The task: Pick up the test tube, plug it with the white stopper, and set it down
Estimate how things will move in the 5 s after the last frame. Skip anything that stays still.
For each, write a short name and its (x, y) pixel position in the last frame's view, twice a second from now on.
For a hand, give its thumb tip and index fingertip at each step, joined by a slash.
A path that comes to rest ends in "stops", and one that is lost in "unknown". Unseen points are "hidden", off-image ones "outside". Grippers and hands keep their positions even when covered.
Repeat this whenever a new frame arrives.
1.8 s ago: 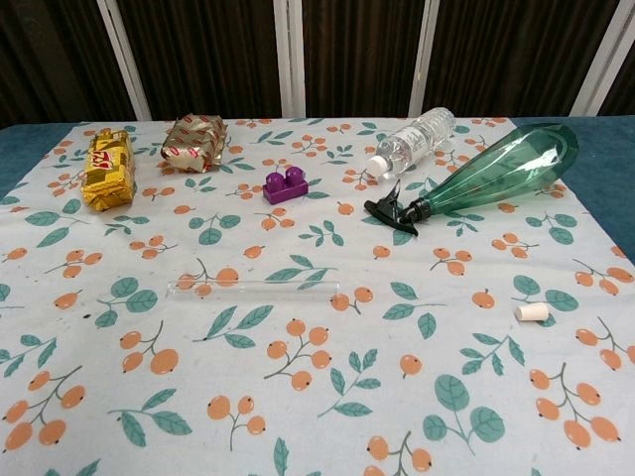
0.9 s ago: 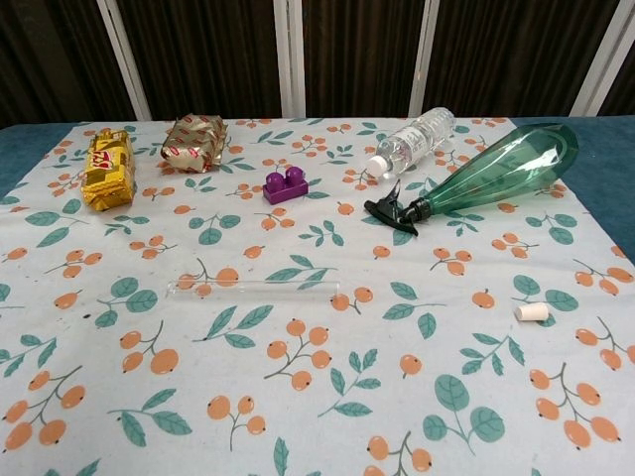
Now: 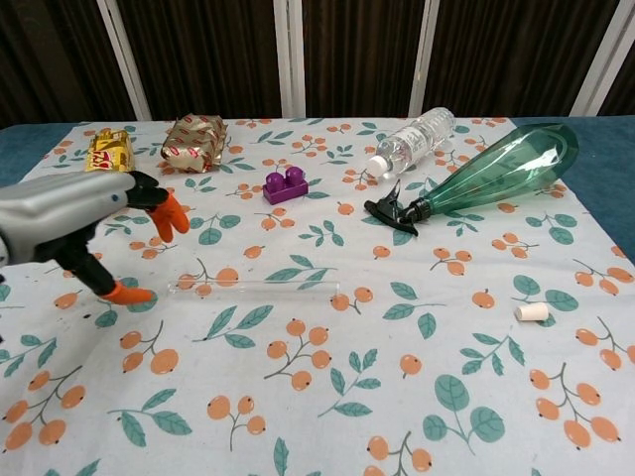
clear glass test tube: (253, 291) (253, 291) (253, 291) (254, 292) (254, 293) (258, 282) (261, 250) (252, 223) (232, 205) (220, 163) (201, 141)
left robot hand: (153, 296)/(186, 230) (223, 284)/(236, 248) (237, 296)/(243, 271) (241, 301)/(246, 279) (245, 304)/(248, 284) (250, 292)/(252, 274) (257, 260)/(256, 242) (248, 235)/(247, 216) (226, 219)/(228, 200) (209, 176)/(214, 155) (189, 156)/(195, 135)
right robot hand: outside outside outside outside outside outside outside outside outside (574, 324)/(538, 260) (543, 327)/(516, 276)

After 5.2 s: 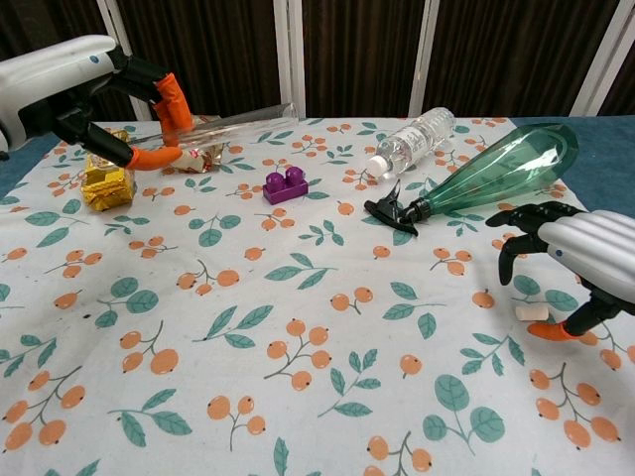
clear glass test tube: (192, 135) (214, 138) (223, 142) (227, 146) (229, 149) (227, 150) (221, 151) (237, 157) (299, 156) (326, 157) (335, 158)
white stopper: (532, 312) (533, 311) (534, 308) (535, 308) (533, 308) (532, 308) (533, 306) (540, 238) (551, 112) (512, 78) (474, 92)
left robot hand: (182, 152)/(187, 130) (201, 153)/(207, 132) (210, 159)/(216, 136) (212, 162)/(218, 140) (214, 164)/(220, 143) (212, 165)/(218, 145) (206, 165)/(213, 145) (226, 172)/(230, 153) (289, 173)/(289, 155) (317, 172)/(315, 157) (328, 172)/(323, 158)
right robot hand: (528, 328)/(505, 284) (527, 316)/(515, 289) (541, 314)/(529, 288) (546, 317)/(539, 295) (547, 318)/(543, 297) (543, 316)/(534, 294) (539, 316)/(534, 295) (545, 249)/(542, 228) (554, 125)/(556, 100) (516, 91)/(515, 65) (478, 105)/(477, 80)

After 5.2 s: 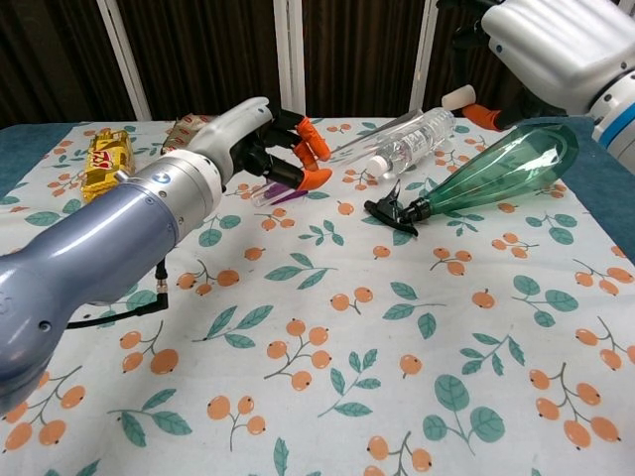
clear glass test tube: (338, 159) (349, 160) (349, 166) (347, 168) (351, 169) (353, 167) (357, 167) (360, 169) (361, 172) (355, 180) (344, 201)
white stopper: (458, 98) (455, 110) (455, 117) (452, 122) (450, 125) (450, 128) (448, 128) (446, 130) (447, 134) (438, 161) (425, 197)
left robot hand: (332, 172)/(326, 159) (339, 175)/(334, 162) (341, 179)/(336, 167) (339, 181)/(334, 168) (343, 183)/(339, 169) (345, 181)/(340, 167) (349, 182)/(344, 167) (352, 183)/(348, 169) (353, 185)/(349, 171) (345, 191)/(341, 174) (332, 210)/(329, 192)
right robot hand: (463, 110)/(461, 86) (461, 121)/(456, 96) (461, 128)/(456, 103) (458, 133)/(453, 109) (456, 135)/(450, 112) (455, 141)/(451, 117) (453, 141)/(448, 117) (450, 142)/(444, 119) (450, 147)/(429, 98) (461, 150)/(419, 61) (481, 154)/(438, 64)

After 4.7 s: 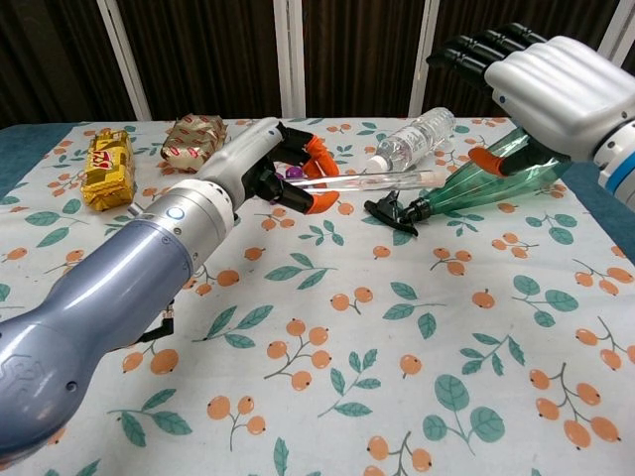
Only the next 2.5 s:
clear glass test tube: (351, 184) (339, 211) (319, 256) (290, 278) (267, 283) (266, 284)
white stopper: (431, 178) (422, 209) (403, 258) (374, 281) (351, 284) (351, 284)
left robot hand: (338, 194)/(335, 177) (327, 220)/(325, 202) (310, 265)/(310, 246) (277, 287)/(281, 262) (235, 276)/(242, 236) (210, 257)/(218, 199)
right robot hand: (469, 152)/(428, 61) (488, 156)/(446, 66) (509, 168)/(465, 80) (516, 174)/(474, 86) (528, 177)/(493, 83) (547, 179)/(520, 76)

